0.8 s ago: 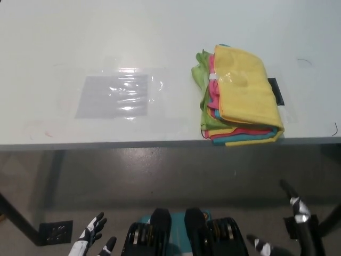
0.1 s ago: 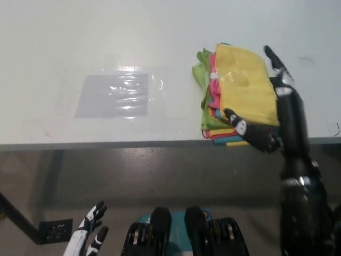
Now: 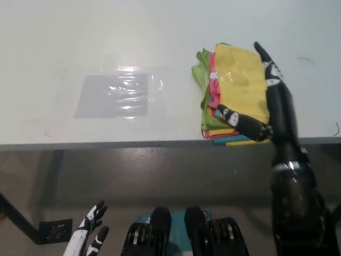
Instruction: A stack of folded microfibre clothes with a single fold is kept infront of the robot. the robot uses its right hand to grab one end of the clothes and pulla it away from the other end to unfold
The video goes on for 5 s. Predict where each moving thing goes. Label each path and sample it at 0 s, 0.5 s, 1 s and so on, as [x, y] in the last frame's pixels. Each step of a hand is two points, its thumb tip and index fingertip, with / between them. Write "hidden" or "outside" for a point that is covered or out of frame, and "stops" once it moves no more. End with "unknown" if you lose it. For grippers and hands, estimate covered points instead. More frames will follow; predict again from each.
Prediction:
stack of multicoloured microfibre cloths: [239, 96] [239, 96] [241, 95] [242, 96] [241, 98] [246, 99] [264, 107] [272, 112] stops
left robot hand: [107, 227]/[103, 202] [102, 225]/[103, 200] [102, 220]/[104, 195] [103, 215]/[105, 190] [105, 211]/[106, 185] [106, 210]/[106, 184] [103, 210]/[103, 185] stops
right robot hand: [219, 106]/[256, 43] [199, 99]/[224, 42] [200, 108]/[223, 58] [211, 104]/[226, 70] [228, 85]/[233, 70] [257, 72]/[265, 57] [317, 86]/[320, 68] [336, 88]/[340, 72] [323, 109]/[340, 75] [264, 215]/[302, 165] [248, 238]/[289, 188]

